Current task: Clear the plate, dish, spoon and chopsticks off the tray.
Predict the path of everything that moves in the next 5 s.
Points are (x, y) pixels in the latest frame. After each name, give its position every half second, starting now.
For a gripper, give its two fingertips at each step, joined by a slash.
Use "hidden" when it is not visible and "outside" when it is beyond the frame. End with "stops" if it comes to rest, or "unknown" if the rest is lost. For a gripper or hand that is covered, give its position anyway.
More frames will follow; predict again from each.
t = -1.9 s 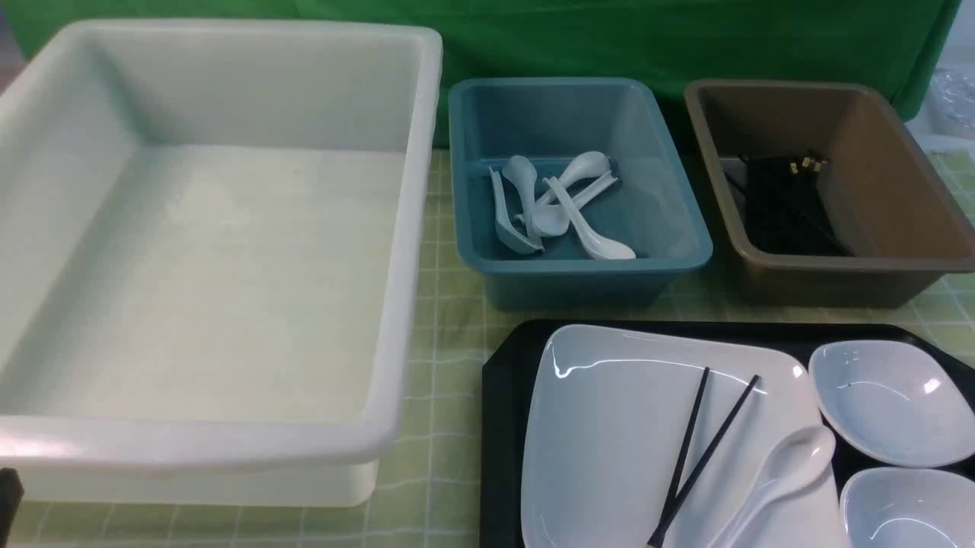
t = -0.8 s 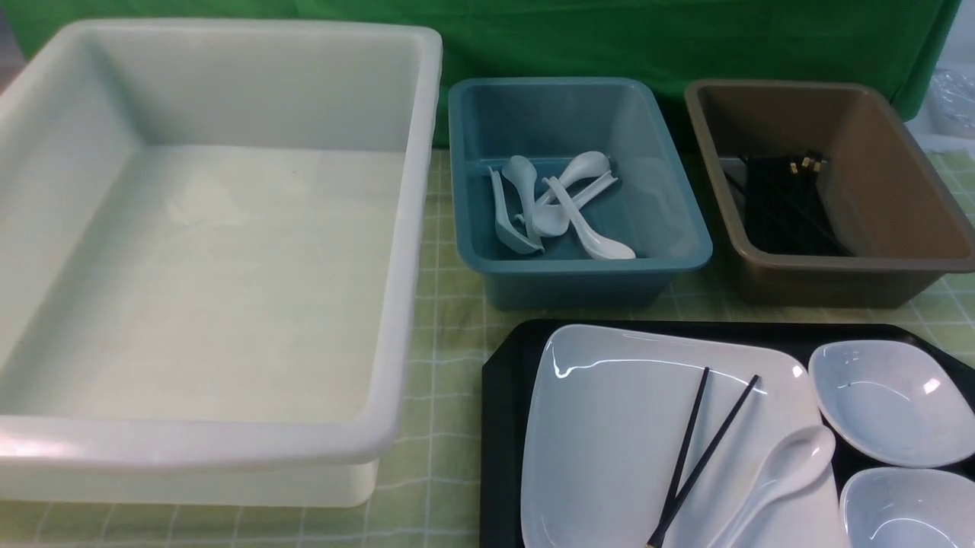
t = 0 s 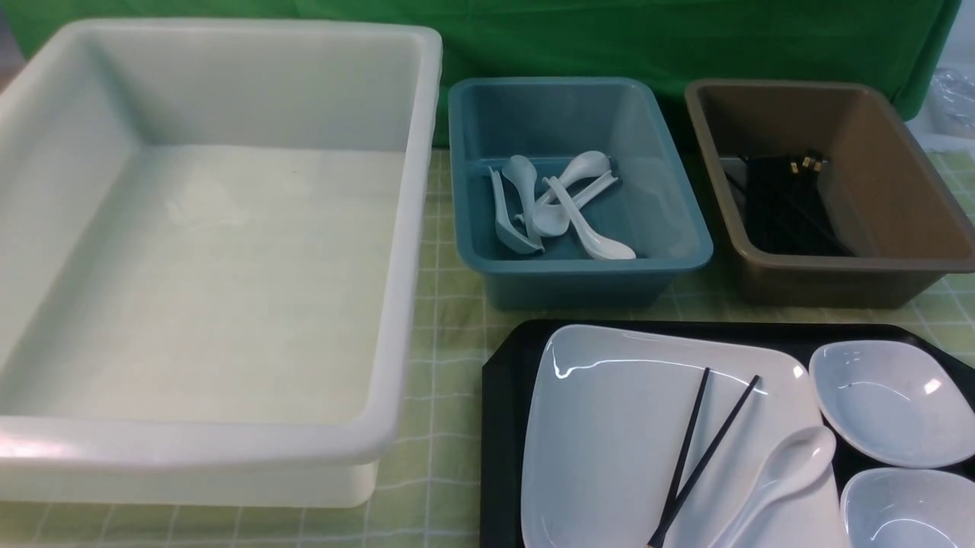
black chopstick: (681, 460) (681, 460) (681, 460) (681, 460) (681, 460) (668, 456) (651, 452) (647, 438) (676, 353) (790, 186) (856, 117)
black chopstick: (702, 461) (702, 461) (702, 461) (702, 461) (702, 461) (687, 459) (667, 456) (658, 442) (683, 354) (794, 186) (856, 160)
robot's left gripper: outside outside (297, 284)/(297, 284) (556, 396)/(556, 396) (345, 278)/(346, 278) (280, 337)/(280, 337) (283, 330)/(283, 330) (283, 329)/(283, 329) (284, 329)/(284, 329) (442, 270)/(442, 270) (593, 282)/(593, 282)
robot's right gripper: outside outside outside outside (766, 485)/(790, 486) (636, 509)/(710, 508) (639, 500)/(667, 501) (628, 509)/(655, 510) (631, 489)/(641, 489) (770, 209)/(778, 211) (857, 116)/(864, 119)

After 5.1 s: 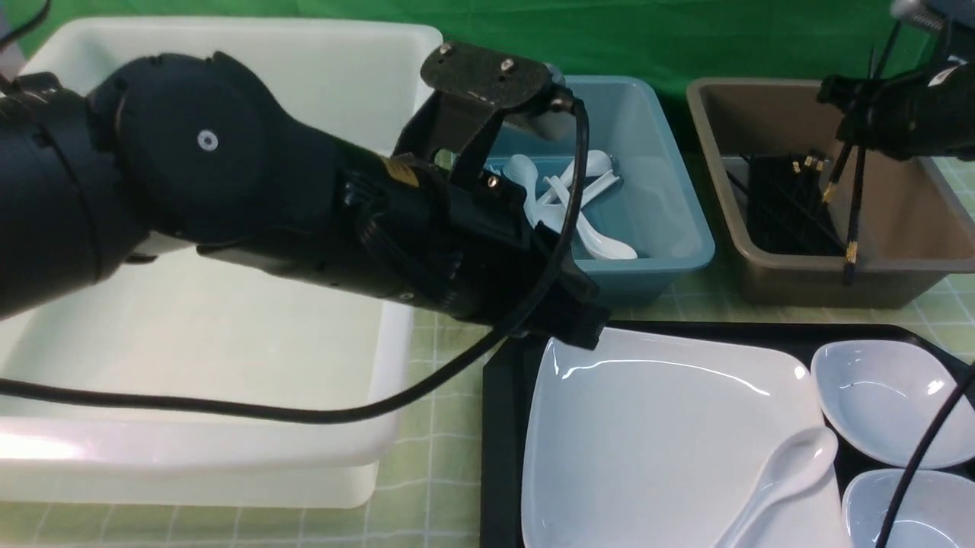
black chopstick: (861, 114) (835, 108) (827, 122) (802, 198) (815, 207) stops
black chopstick: (859, 167) (838, 158) (793, 205) (785, 204) stops
white soup spoon: (774, 487) (774, 487) (774, 487) (774, 487) (774, 487) (761, 470) (730, 429) (677, 142) (610, 189) (606, 218) (611, 218)
robot's left gripper: (588, 302)/(588, 302) (578, 322)/(578, 322) (574, 333)/(574, 333) (560, 355)/(560, 355) (481, 314)/(481, 314) (420, 359)/(420, 359) (421, 348)/(422, 348) (447, 131)/(447, 131) (442, 142)/(442, 142) (523, 232)/(523, 232) (669, 433)/(669, 434)
robot's right gripper: (844, 134)/(851, 136) (822, 130)/(828, 133) (817, 119)/(836, 128) (859, 77)/(887, 83) (850, 259)/(883, 262) (706, 510)/(783, 521) (715, 501)/(726, 501) (670, 107)/(680, 108) (602, 141)/(643, 143) (862, 47)/(866, 46) outside

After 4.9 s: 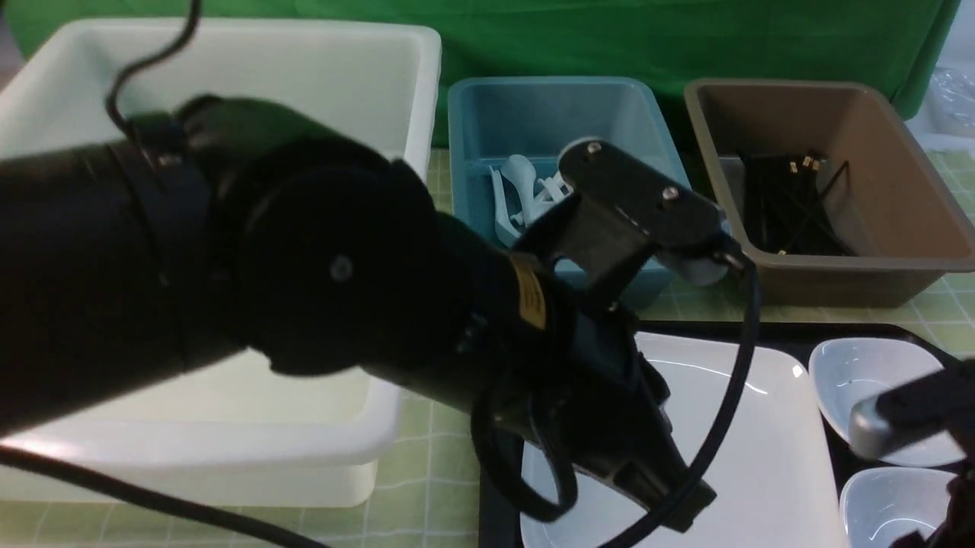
small white dish: (914, 522) (917, 522) (948, 466) (554, 131) (351, 203) (195, 378) (195, 379) (194, 374) stops
small white dish: (893, 402) (893, 402) (894, 397) (894, 397) (894, 397) (894, 397) (894, 397) (894, 397) (894, 397) (920, 400) (753, 382)
robot's left gripper: (652, 430)/(652, 430) (701, 437)/(701, 438) (645, 432)/(645, 433) (157, 61)/(158, 61) outside outside (120, 194)/(121, 194) (536, 384)/(536, 384) (564, 419)/(565, 419) (585, 369)/(585, 370) (643, 294)/(644, 294)
robot's right gripper: outside outside (943, 504)/(951, 499) (554, 41)/(562, 38) (177, 269)/(184, 262) (155, 388)/(188, 349) (388, 95)/(393, 90) (932, 278)/(945, 270) (880, 473)/(933, 429) (870, 466)/(886, 449) (926, 316)/(934, 312)

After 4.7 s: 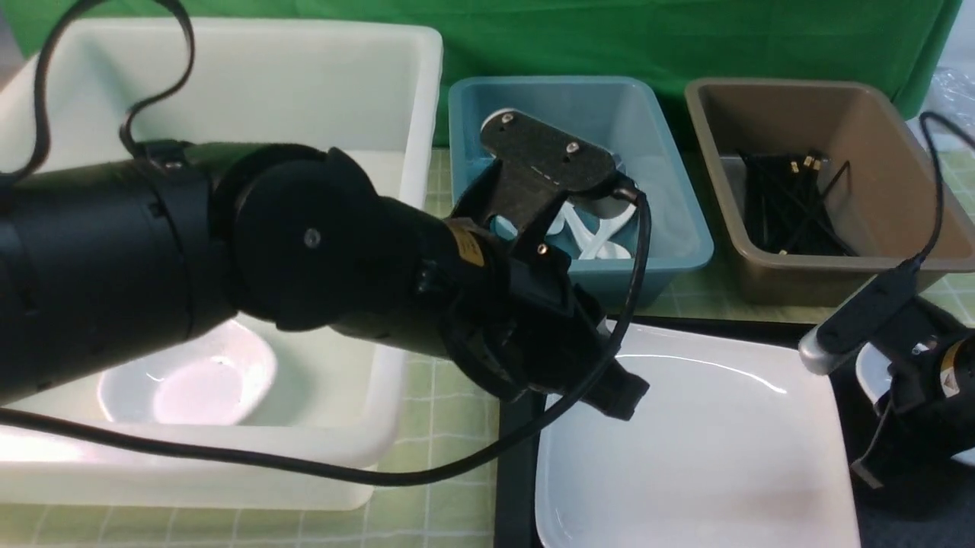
small white dish: (932, 402) (634, 368) (335, 335) (169, 336) (190, 368) stops
large white square plate: (695, 449) (695, 449) (695, 449) (695, 449) (695, 449) (695, 449) (695, 449) (708, 443) (729, 434) (751, 425) (599, 221)
robot's left gripper: (609, 353)/(610, 353) (569, 196)/(569, 196) (5, 146)/(5, 146) outside outside (330, 314)/(331, 315) (527, 366)/(527, 366) (691, 331)/(691, 331) (578, 279)/(578, 279) (365, 161)/(366, 161) (177, 123)/(178, 123)
robot's right gripper: (892, 429)/(901, 421) (781, 174)/(789, 170) (206, 203)/(214, 196) (138, 386)/(152, 366) (248, 275)/(279, 233) (902, 147)/(910, 145) (833, 373)/(888, 383) (797, 394)/(836, 403) (821, 371)/(835, 373) (875, 287)/(881, 288) outside

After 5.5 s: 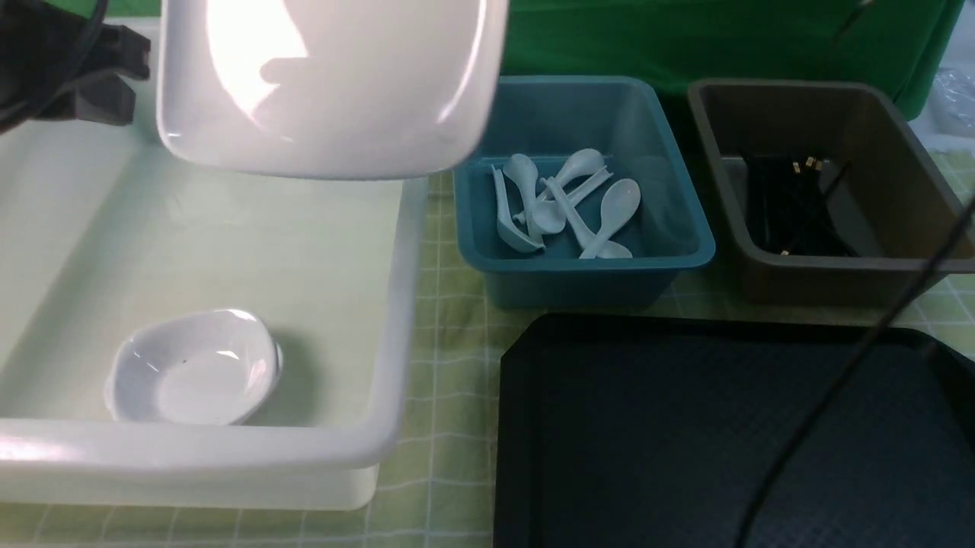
small white dish: (197, 371) (197, 371) (197, 371) (181, 383) stops
small white dish: (190, 368) (190, 368) (190, 368) (174, 377) stops
large white square plate: (332, 38) (221, 91) (226, 163) (241, 228) (236, 238) (226, 236) stops
robot's left gripper: (123, 102)/(123, 102) (82, 56)/(83, 56) (76, 51)/(77, 51) (77, 51)/(77, 51) (77, 51)/(77, 51) (195, 89)/(196, 89) (378, 183)/(378, 183) (213, 308)/(213, 308) (51, 418)/(51, 419) (41, 412)/(41, 412) (65, 420)/(66, 420)
robot's right gripper: outside outside (317, 48)/(323, 47) (316, 76)/(335, 72) (324, 98)/(338, 92) outside outside outside outside outside outside

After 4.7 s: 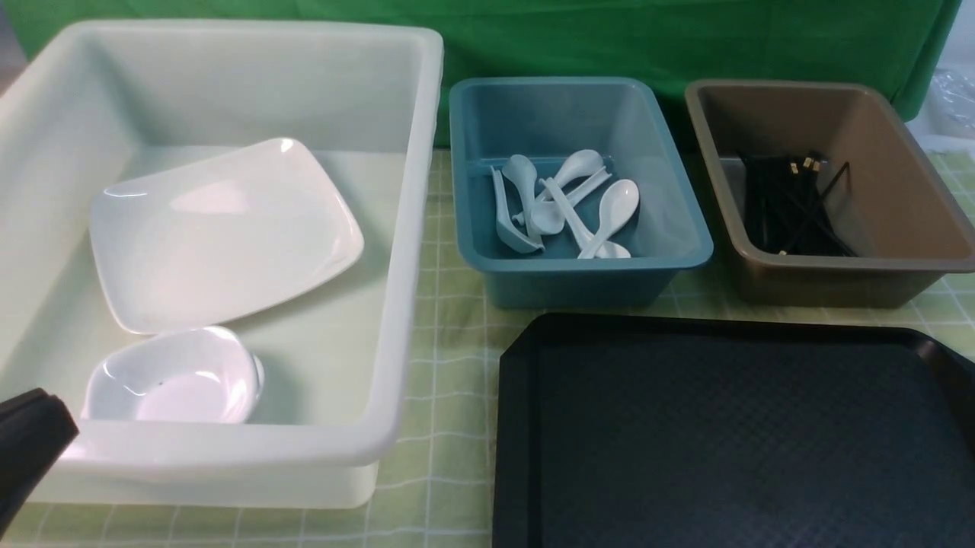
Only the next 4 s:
robot's left gripper: (49, 415)/(50, 416) (14, 428)/(14, 428) outside stops

